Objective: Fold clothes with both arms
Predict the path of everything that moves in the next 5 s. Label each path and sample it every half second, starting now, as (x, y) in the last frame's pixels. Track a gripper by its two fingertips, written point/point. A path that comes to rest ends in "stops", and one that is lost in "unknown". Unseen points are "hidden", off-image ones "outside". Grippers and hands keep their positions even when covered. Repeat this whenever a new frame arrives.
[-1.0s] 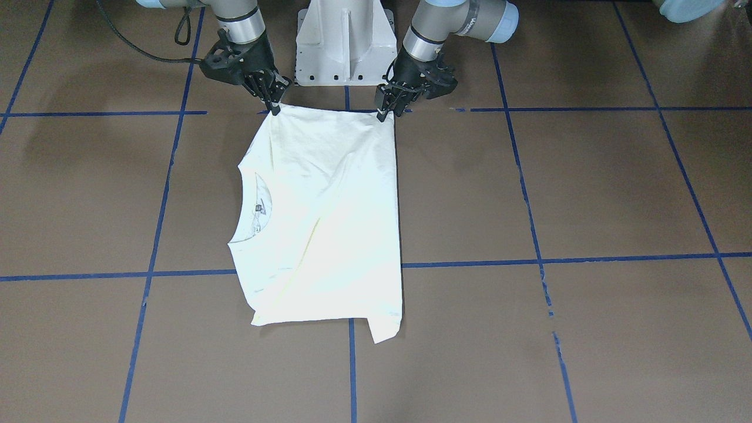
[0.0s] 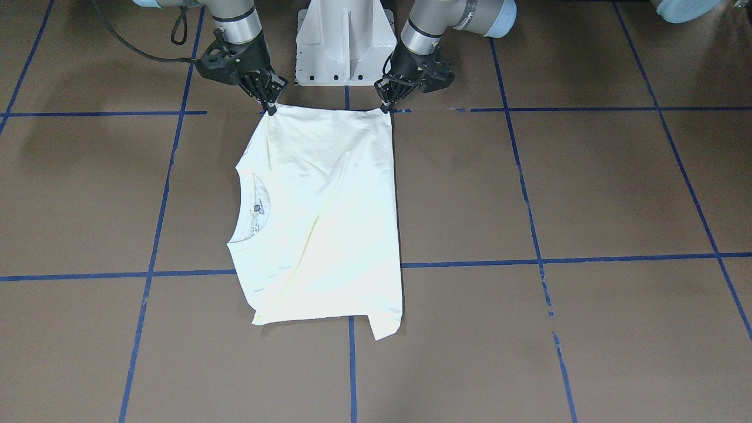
white T-shirt: (322, 219) (319, 209) (316, 210) (316, 219) (318, 230) (321, 237) stops
robot's left gripper: (384, 113)/(384, 113) (374, 78)/(374, 78) (380, 131)/(380, 131) (389, 199)/(388, 199) (388, 232)/(387, 232) (398, 262)/(397, 262) (400, 249)/(381, 250) (378, 211)/(375, 211) (385, 208)/(385, 208) (398, 198)/(398, 198) (465, 192)/(464, 192)
robot's right gripper: (273, 115)/(272, 114) (261, 91)/(259, 91) (253, 130)/(252, 130) (249, 197)/(248, 196) (256, 230)/(255, 229) (263, 256)/(262, 255) (265, 261)/(259, 258) (262, 247)/(232, 233) (252, 239)/(215, 222) (244, 234)/(207, 218) (174, 226)/(134, 213)

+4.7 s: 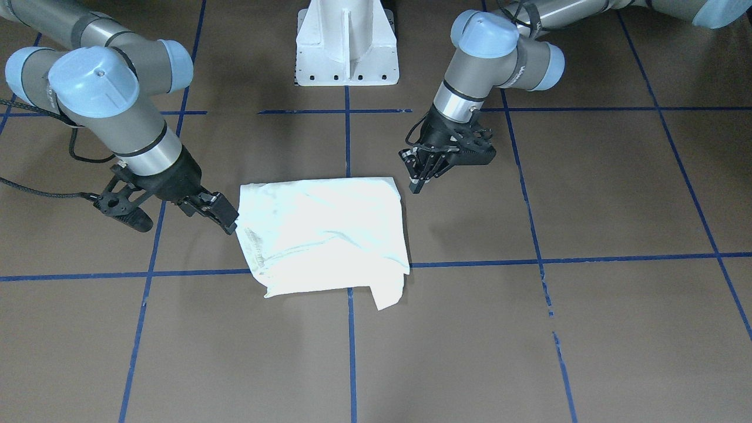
robot's left gripper: (413, 193)/(412, 193) (500, 199)/(499, 199) (679, 214)/(679, 214) outside outside outside outside outside outside stops
robot's right gripper: (232, 232)/(195, 215) (133, 226)/(91, 214) outside outside outside outside outside outside stops

